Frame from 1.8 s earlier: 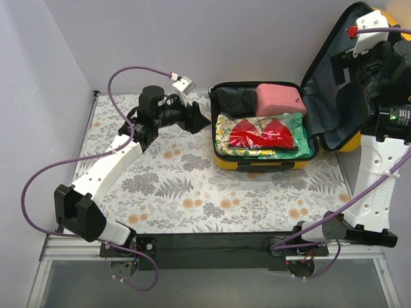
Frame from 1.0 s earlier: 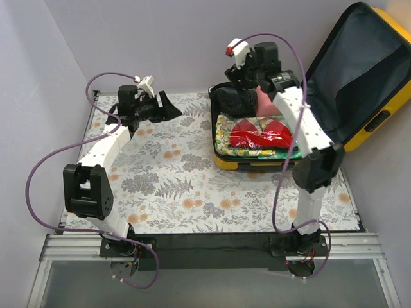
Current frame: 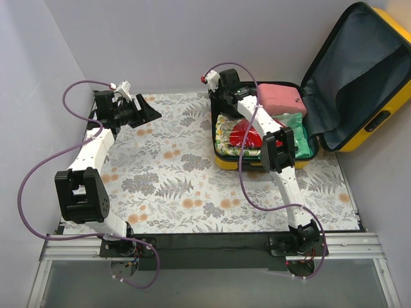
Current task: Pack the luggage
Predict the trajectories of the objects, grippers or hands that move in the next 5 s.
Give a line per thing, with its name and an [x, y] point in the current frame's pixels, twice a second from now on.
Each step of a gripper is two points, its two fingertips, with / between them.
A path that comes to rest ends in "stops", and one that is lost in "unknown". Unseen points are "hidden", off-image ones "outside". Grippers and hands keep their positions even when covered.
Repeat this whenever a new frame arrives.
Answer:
yellow Pikachu suitcase: [310, 99] [310, 99] [310, 99] [310, 99] [310, 99] [310, 99] [310, 99] [310, 99] [310, 99] [298, 102] [286, 104]
robot's right gripper: [221, 101]/[224, 98] [227, 93]/[236, 81] [310, 39]/[334, 18] [369, 44]/[392, 21] [387, 49]/[405, 32] [392, 42]/[393, 41] [387, 40]/[389, 37] [394, 30]/[400, 24] [396, 36]/[403, 29] [399, 36]/[399, 36] [349, 47]/[349, 47]

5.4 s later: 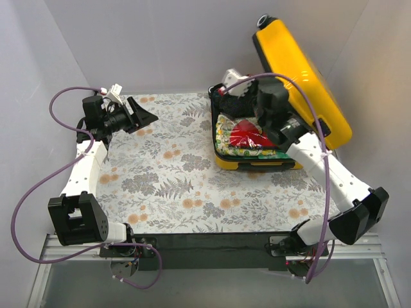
yellow Pikachu suitcase: [277, 106] [271, 117] [268, 118] [257, 120] [226, 124] [203, 127] stops
robot's left gripper: [149, 122]/[157, 117] [151, 137]/[159, 130] [154, 140]/[161, 133] [154, 141]/[161, 134] [137, 138]/[141, 129] [124, 143]/[128, 132] [136, 152]/[141, 145] [146, 154]/[151, 148] [147, 153]/[151, 148] stops
robot's right gripper: [265, 75]/[265, 75] [199, 141]/[200, 131] [292, 83]/[301, 79] [326, 126]/[329, 125] [279, 150]/[282, 148] [219, 180]/[221, 169] [243, 158]/[254, 148] [247, 172]/[259, 165] [241, 167]/[250, 161] [239, 162]/[246, 157] [239, 160]/[241, 159]

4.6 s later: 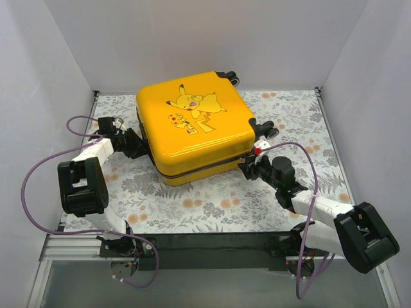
yellow Pikachu suitcase: [200, 127] [200, 127] [200, 126] [198, 117] [196, 108] [195, 105] [183, 104] [175, 108] [169, 114] stops
robot's left gripper: [148, 152]/[151, 148] [149, 151]/[151, 149] [148, 151]/[150, 149] [148, 136]/[150, 133] [146, 123]/[148, 121] [146, 118]/[148, 116] [108, 106]/[118, 99] [160, 85]/[170, 102] [206, 139]/[200, 161] [197, 145]/[191, 167] [198, 152]/[192, 170]
robot's right gripper: [238, 163]/[245, 158] [240, 159]/[240, 159] [252, 155]/[252, 155] [256, 140]/[256, 140] [250, 119]/[250, 119] [239, 107]/[239, 107] [228, 112]/[228, 112] [221, 127]/[221, 127] [204, 144]/[204, 144] stops

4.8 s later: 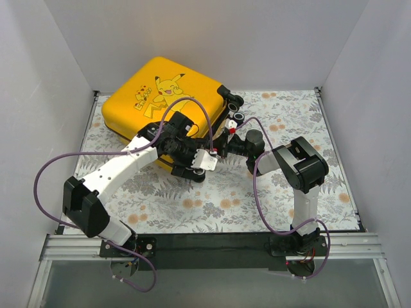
yellow Pikachu suitcase: [167, 116] [167, 116] [167, 116] [167, 116] [166, 115] [167, 117] [168, 122] [169, 124] stops
robot's left gripper: [198, 153]/[190, 175] [200, 148]/[193, 168] [198, 152]/[194, 164] [198, 152]/[194, 164] [197, 153]/[193, 165] [195, 157]/[191, 169] [191, 173]/[185, 185] [192, 174]/[185, 185] [193, 157]/[195, 180] [96, 115]/[113, 111] [92, 123]/[103, 116]
robot's right gripper: [204, 145]/[204, 145] [205, 144]/[205, 144] [205, 144]/[205, 144] [203, 150]/[203, 150] [220, 128]/[220, 128] [228, 117]/[228, 117] [240, 117]/[240, 117] [237, 111]/[237, 111] [236, 110]/[236, 110] [234, 110]/[234, 110] [234, 115]/[234, 115]

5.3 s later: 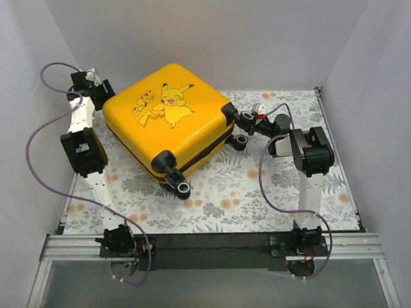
yellow Pikachu suitcase: [170, 125] [177, 140] [180, 142] [178, 141] [180, 136] [183, 135] [182, 135] [183, 134] [188, 132] [193, 132] [201, 135]
robot's left gripper: [110, 105]/[120, 101] [145, 100]/[154, 100] [126, 96]/[137, 92] [113, 117]/[123, 114] [122, 101]/[131, 99] [179, 83]/[186, 84] [130, 92]/[140, 89] [123, 126]/[132, 123] [148, 105]/[156, 106] [150, 108]/[159, 108] [169, 102]/[177, 105]
robot's right gripper: [233, 120]/[233, 120] [235, 147]/[235, 147] [235, 158]/[235, 158] [235, 138]/[235, 138] [225, 124]/[225, 124] [232, 132]/[232, 132] [233, 138]/[233, 138] [232, 137]/[232, 137] [241, 137]/[241, 137] [245, 117]/[245, 117] [256, 133]/[256, 133]

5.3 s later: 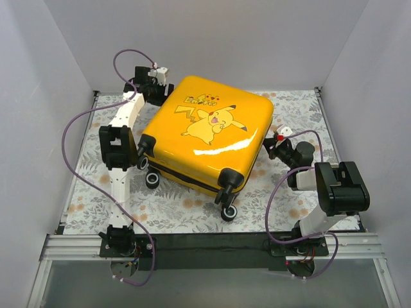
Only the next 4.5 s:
yellow Pikachu suitcase: [207, 138] [206, 139] [205, 139] [205, 138] [202, 129] [207, 122] [207, 121] [207, 121] [206, 120] [197, 115]
robot's left gripper: [164, 102]/[176, 105] [138, 119]/[156, 127] [130, 141]/[148, 150] [133, 153]/[142, 158] [129, 115]/[138, 120] [135, 103]/[152, 110] [169, 148]/[182, 159] [178, 165]/[189, 178] [179, 164]/[187, 173] [161, 155]/[168, 163]
robot's right gripper: [260, 138]/[260, 138] [258, 142]/[258, 142] [258, 142]/[258, 142] [258, 142]/[258, 142] [249, 146]/[249, 146] [245, 147]/[245, 147] [245, 147]/[245, 147] [245, 147]/[245, 147] [249, 145]/[249, 145] [258, 132]/[258, 132]

